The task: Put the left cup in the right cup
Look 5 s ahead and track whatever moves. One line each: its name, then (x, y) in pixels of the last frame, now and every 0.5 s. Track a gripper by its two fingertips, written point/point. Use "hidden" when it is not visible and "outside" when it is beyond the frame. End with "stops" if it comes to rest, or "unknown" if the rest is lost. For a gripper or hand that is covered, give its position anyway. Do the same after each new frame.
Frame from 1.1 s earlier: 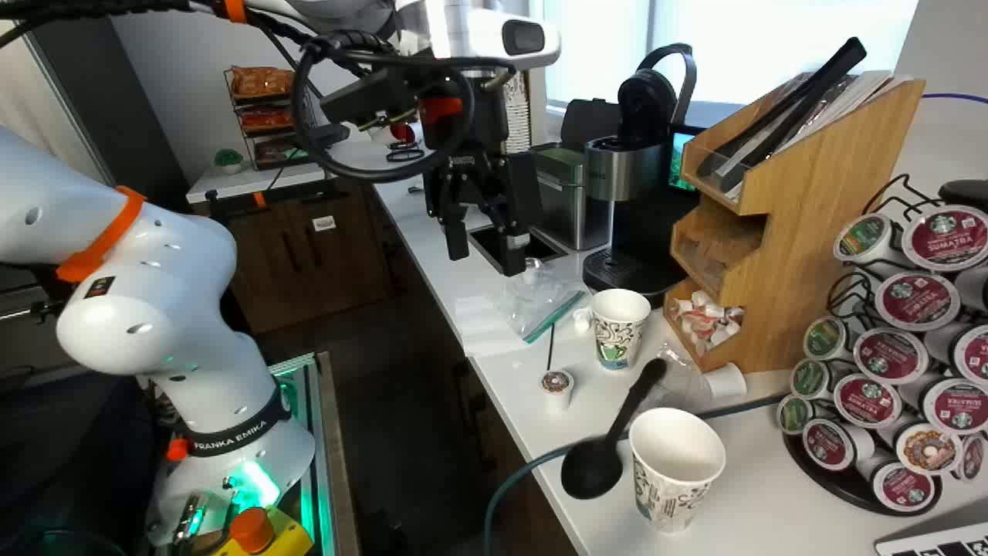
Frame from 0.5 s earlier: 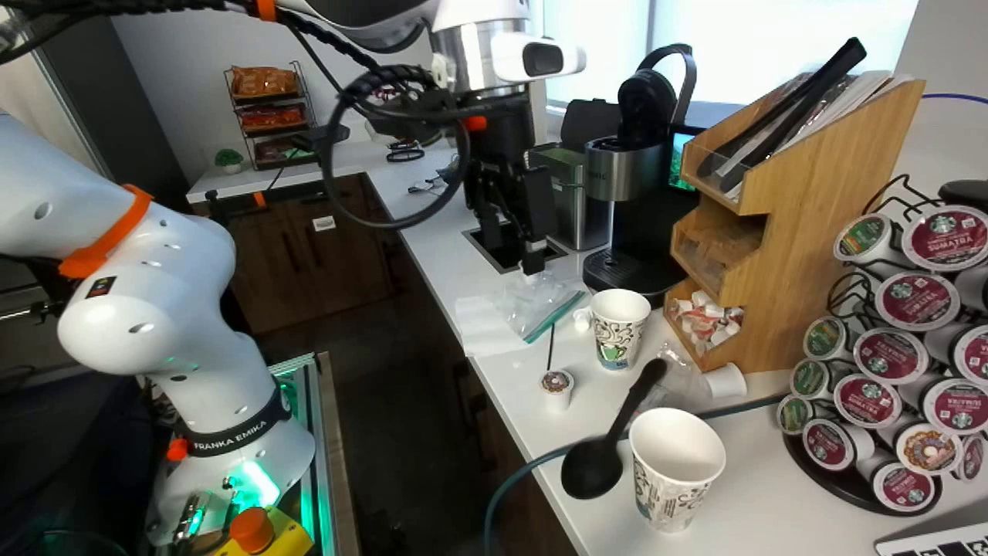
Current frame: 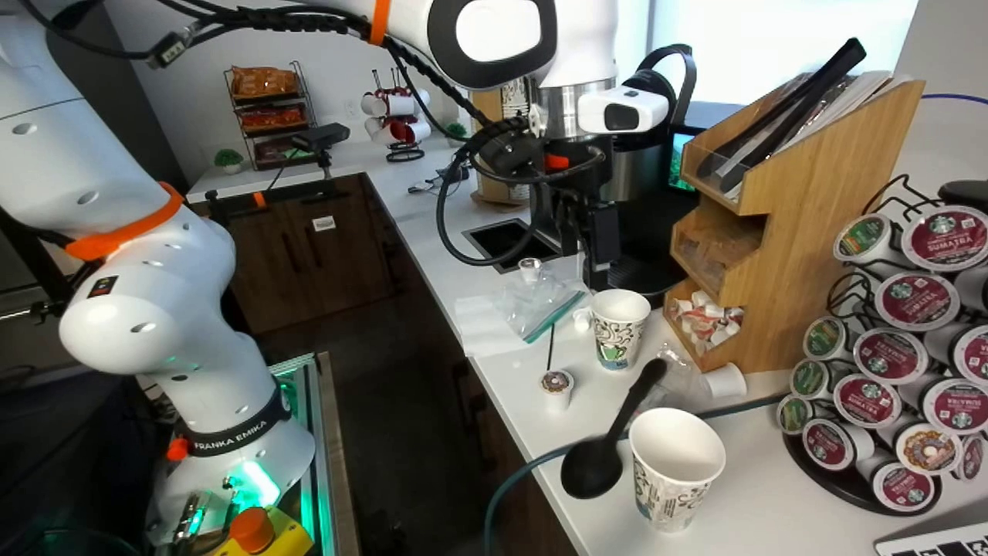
patterned white paper cup: (619, 327) (619, 327) (619, 327) (619, 327) (619, 326) (622, 317) (627, 306) (646, 312) (682, 334) (691, 354) (699, 375)
gripper: (598, 287)/(571, 258) (603, 291)/(587, 254) (620, 327)/(621, 285) (624, 336)/(630, 296) (626, 332)/(630, 313) (627, 314)/(628, 312) (626, 296)/(626, 294) (619, 302)/(622, 298) (651, 338)/(654, 334) (658, 342)/(660, 338) (675, 378)/(678, 375)

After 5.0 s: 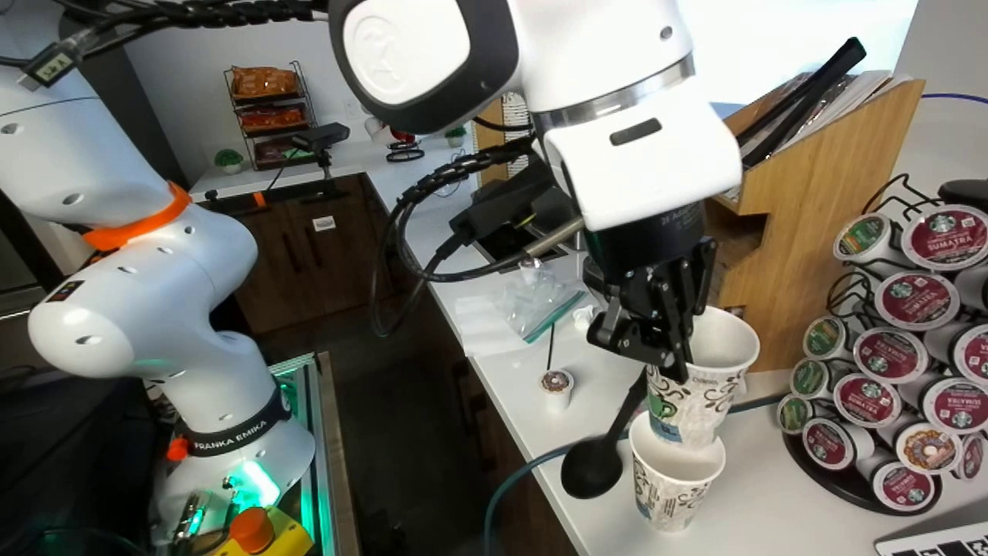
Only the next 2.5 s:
patterned white paper cup: (699, 375) (708, 398) (711, 405) (705, 394) (692, 419) (677, 455)
gripper: (675, 378)/(678, 375) (686, 399)/(689, 395) (687, 409)/(690, 406) (683, 392)/(685, 389) (670, 391)/(676, 384) (643, 390)/(678, 343)

